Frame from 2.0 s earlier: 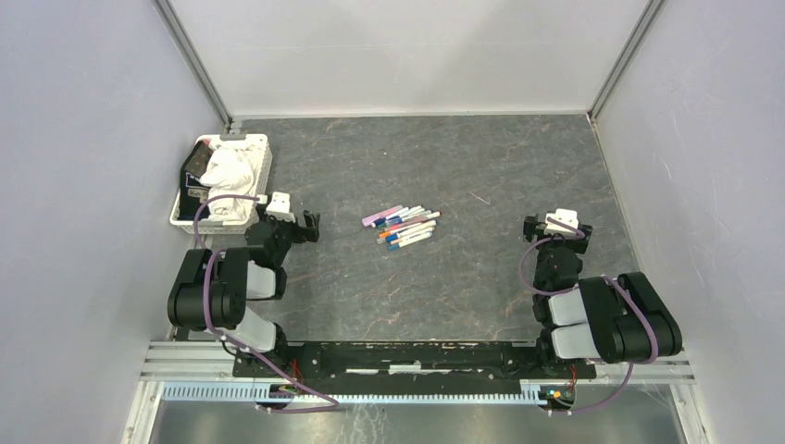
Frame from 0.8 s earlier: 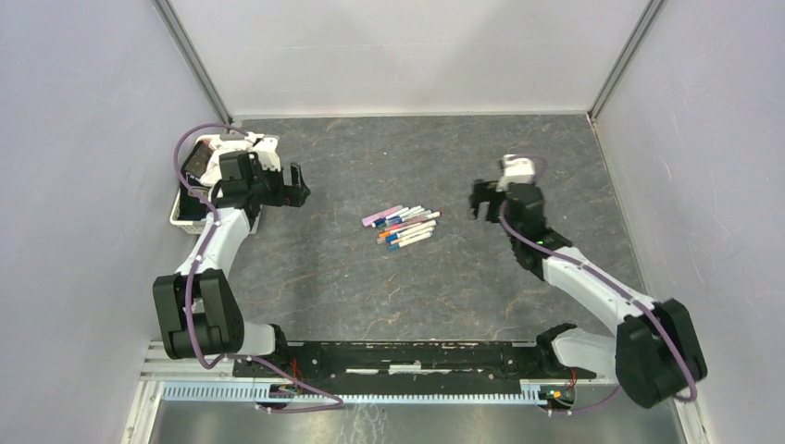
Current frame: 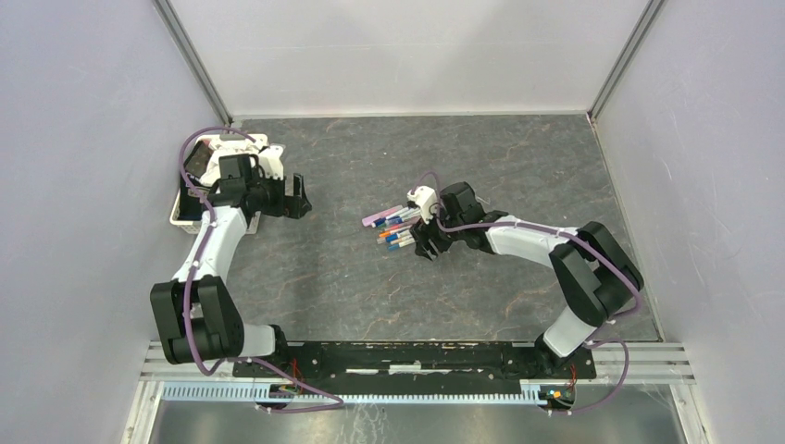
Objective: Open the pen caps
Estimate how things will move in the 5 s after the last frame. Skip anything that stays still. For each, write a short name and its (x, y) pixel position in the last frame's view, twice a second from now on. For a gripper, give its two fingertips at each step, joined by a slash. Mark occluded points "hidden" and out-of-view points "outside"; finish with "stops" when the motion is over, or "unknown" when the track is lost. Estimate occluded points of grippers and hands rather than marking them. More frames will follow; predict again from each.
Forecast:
white marker with teal tip: (410, 242) (410, 242) (410, 242) (410, 242) (414, 249) (413, 255) (405, 270) (389, 270) (381, 276) stops
teal pen cap: (392, 248) (392, 248) (392, 248) (393, 248) (397, 254) (395, 257) (387, 266) (370, 265) (360, 271) stops
robot's left gripper: (281, 201)/(310, 206) (286, 204)/(313, 211) (288, 202)/(315, 209) (290, 202)/(316, 210) (293, 204)/(318, 213) (308, 218)/(326, 234) (333, 238)/(340, 263) (356, 255)/(355, 285) (360, 257)/(358, 281) (360, 269)/(358, 282) (362, 279)/(361, 282)
robot's right gripper: (416, 251)/(428, 235) (408, 249)/(417, 235) (412, 254)/(419, 243) (403, 243)/(413, 227) (409, 251)/(418, 236) (415, 251)/(418, 246) (408, 269)/(408, 269) (390, 268)/(390, 268) (383, 274)/(383, 274) (381, 275)/(381, 275) (379, 280)/(379, 274)

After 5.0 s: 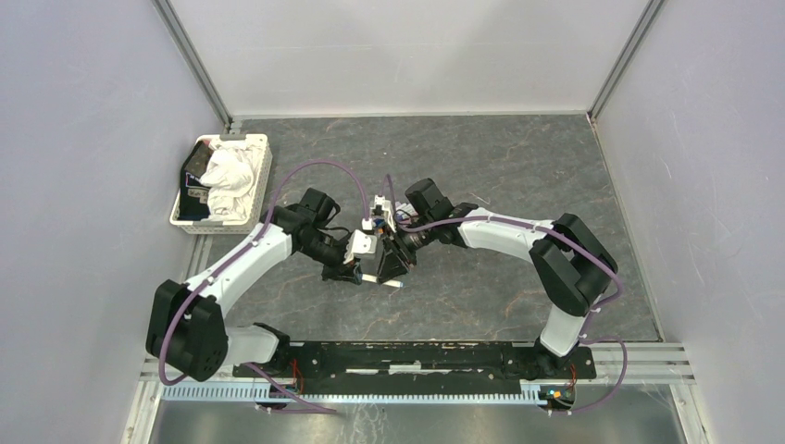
white marker with teal tip: (379, 281) (381, 278) (381, 277) (381, 276) (381, 273) (412, 268) (490, 242) (501, 242) stops
teal pen cap: (357, 276) (359, 275) (359, 273) (359, 272) (359, 269) hidden hidden hidden (325, 253) stops
robot's left gripper: (362, 279)/(362, 281) (366, 276)/(365, 279) (364, 273)/(363, 280) (363, 272)/(361, 281) (360, 270)/(360, 273) (331, 247)/(331, 250) (330, 255)/(331, 258) (326, 236)/(336, 263) (310, 174)/(331, 197) (275, 163)/(304, 179) (282, 174)/(309, 191)
robot's right gripper: (378, 280)/(378, 273) (370, 278)/(370, 273) (370, 276)/(370, 276) (367, 273)/(367, 273) (369, 271)/(369, 271) (401, 269)/(401, 269) (490, 235)/(490, 235) (498, 233)/(506, 232) (468, 219)/(485, 214) (430, 240)/(444, 229) (425, 240)/(435, 230)

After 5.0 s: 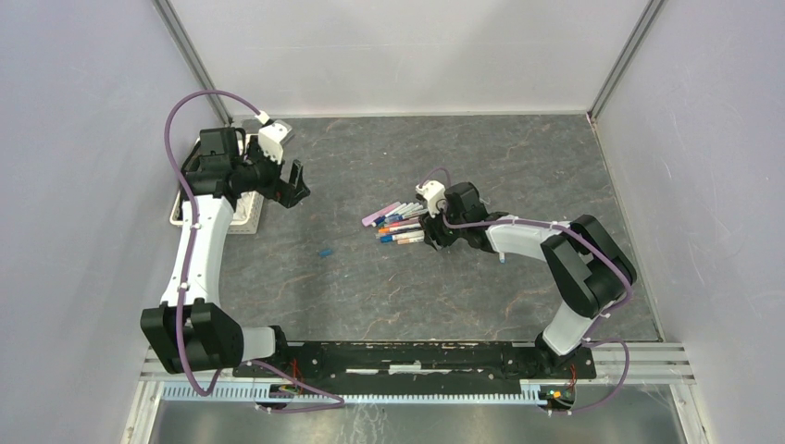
white marker with peach tip: (420, 239) (417, 245) (415, 252) (405, 259) (378, 271) (370, 276) (371, 281) (371, 280) (376, 273) (421, 270) (468, 244)
peach pen cap: (402, 242) (401, 243) (399, 244) (388, 250) (358, 265) (349, 271) (351, 277) (351, 277) (355, 268) hidden hidden
robot's left gripper: (282, 174)/(309, 191) (284, 175)/(309, 194) (298, 198)/(316, 223) (315, 217)/(324, 246) (343, 256)/(341, 289) (353, 260)/(349, 285) (355, 279)/(354, 282) (354, 279)/(354, 281) (357, 272)/(357, 273) (326, 237)/(326, 239) (328, 236)/(329, 237)
robot's right gripper: (425, 240)/(435, 230) (428, 251)/(435, 244) (412, 256)/(418, 249) (406, 262)/(406, 262) (376, 270)/(376, 270) (368, 274)/(368, 274) (367, 279)/(367, 279) (361, 282)/(361, 281) (368, 276)/(368, 274) (411, 272)/(412, 271) (467, 237)/(469, 237)

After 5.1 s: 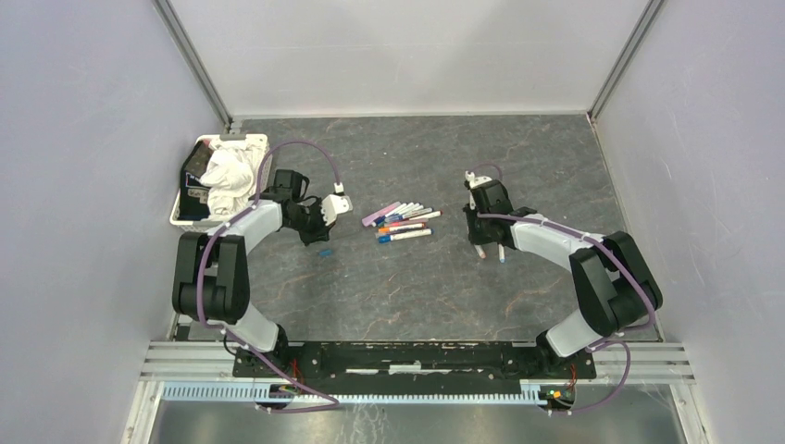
white marker with blue end: (405, 235) (405, 235) (405, 235) (405, 235) (405, 235) (404, 242) (404, 246) (407, 247) (395, 254) (379, 262) (374, 269)
blue pen cap: (384, 239) (384, 239) (384, 239) (384, 239) (384, 239) (384, 241) (387, 237) (392, 237) hidden hidden (351, 256)
thin dark blue pen: (400, 227) (400, 227) (400, 227) (400, 227) (400, 227) (398, 232) (398, 239) (393, 247) stops
robot's left gripper: (328, 236)/(328, 237) (326, 238)/(328, 243) (323, 226)/(330, 243) (311, 186)/(329, 211) (310, 194)/(329, 216) (312, 201)/(329, 222) (314, 203)/(330, 224) (316, 205)/(330, 228) (342, 238)/(342, 270) (350, 250)/(344, 283) (354, 234)/(349, 268)
robot's right gripper: (472, 236)/(475, 236) (482, 235)/(485, 235) (476, 231)/(492, 229) (423, 234)/(436, 221) (414, 237)/(424, 225) (412, 249)/(419, 239) (419, 255)/(420, 253) (423, 262)/(425, 259) (395, 258)/(396, 255) (390, 273)/(391, 271) (388, 283)/(388, 281)

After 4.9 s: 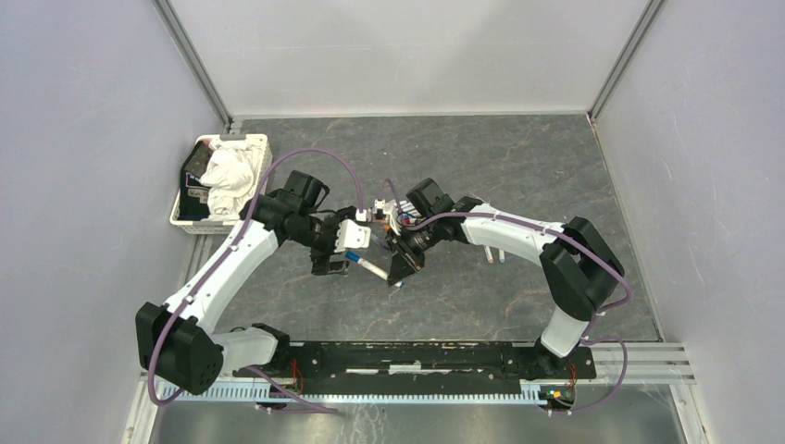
white marker with blue end: (374, 269) (373, 269) (372, 271) (378, 267) (390, 267) (422, 265) (462, 247) (470, 249) stops
blue pen cap: (352, 256) (350, 255) hidden hidden hidden hidden hidden hidden (299, 256) stops
robot's left gripper: (353, 238)/(348, 272) (353, 245)/(348, 272) (349, 264)/(347, 269) (355, 262)/(354, 268) (355, 258)/(354, 264) (331, 241)/(331, 246) (329, 240)/(329, 244) (329, 238)/(331, 248) (328, 222)/(332, 238) (319, 186)/(334, 214) (298, 172)/(321, 194)
robot's right gripper: (388, 281)/(389, 279) (384, 280)/(384, 278) (383, 280)/(383, 277) (359, 272)/(359, 267) (363, 267)/(363, 266) (406, 266)/(407, 265) (454, 237)/(456, 237) (463, 234)/(471, 233) (468, 234)/(472, 233) (447, 227)/(458, 223) (392, 246)/(400, 239)

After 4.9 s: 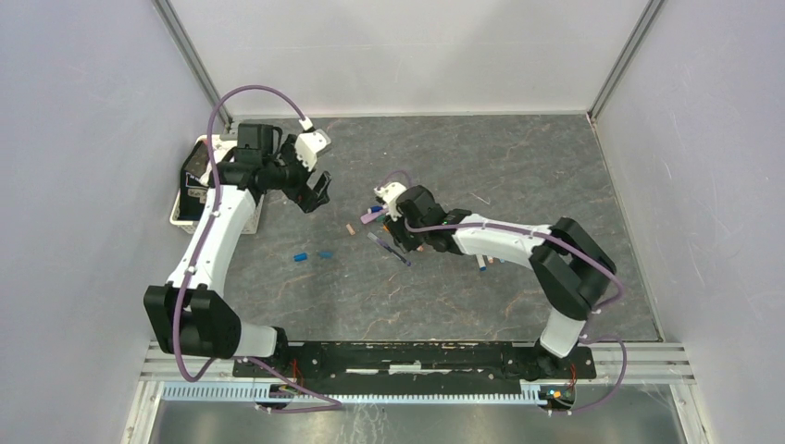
thin dark blue pen: (390, 249) (389, 247) (387, 255) (374, 267) (372, 277) (368, 277) (370, 273) (376, 273) (416, 278) (461, 251) (487, 232)
robot's left gripper: (307, 174)/(328, 198) (296, 175)/(318, 196) (317, 209)/(326, 237) (341, 238)/(338, 273) (348, 244)/(343, 272) (352, 260)/(348, 274) (350, 266)/(349, 271) (350, 264)/(349, 268) (329, 239)/(328, 243) (338, 243)/(338, 247) (339, 245)/(339, 253)
robot's right gripper: (397, 241)/(404, 234) (391, 251)/(397, 245) (396, 259)/(396, 259) (385, 271)/(385, 271) (374, 279)/(374, 279) (371, 278)/(371, 278) (363, 278)/(366, 274) (361, 275)/(361, 275) (406, 287)/(406, 287) (467, 228)/(468, 228) (491, 227)/(491, 227)

